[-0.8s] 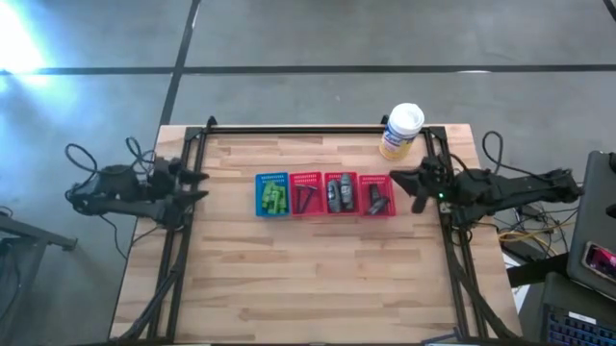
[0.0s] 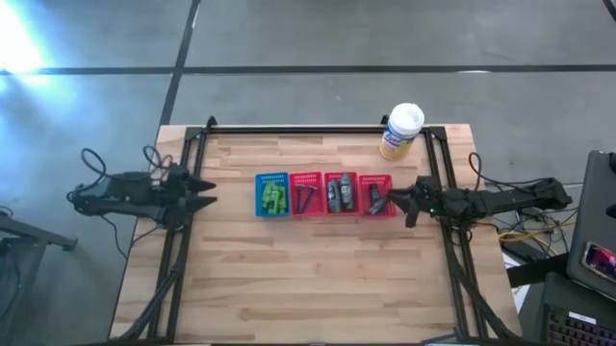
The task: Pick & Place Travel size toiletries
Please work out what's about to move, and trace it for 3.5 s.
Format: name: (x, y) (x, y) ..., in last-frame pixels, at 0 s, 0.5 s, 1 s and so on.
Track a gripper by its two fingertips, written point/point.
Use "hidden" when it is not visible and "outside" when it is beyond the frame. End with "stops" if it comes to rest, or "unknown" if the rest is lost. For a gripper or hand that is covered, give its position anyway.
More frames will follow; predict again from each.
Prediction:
robot's left gripper: (216, 185)/(218, 197) (231, 183)/(238, 194) (243, 188)/(244, 205) (245, 199)/(241, 214) stops
robot's right gripper: (385, 194)/(386, 192) (385, 195)/(387, 191) (384, 197)/(386, 191) (384, 197)/(387, 191) (388, 203)/(388, 193) (395, 223)/(391, 213) stops

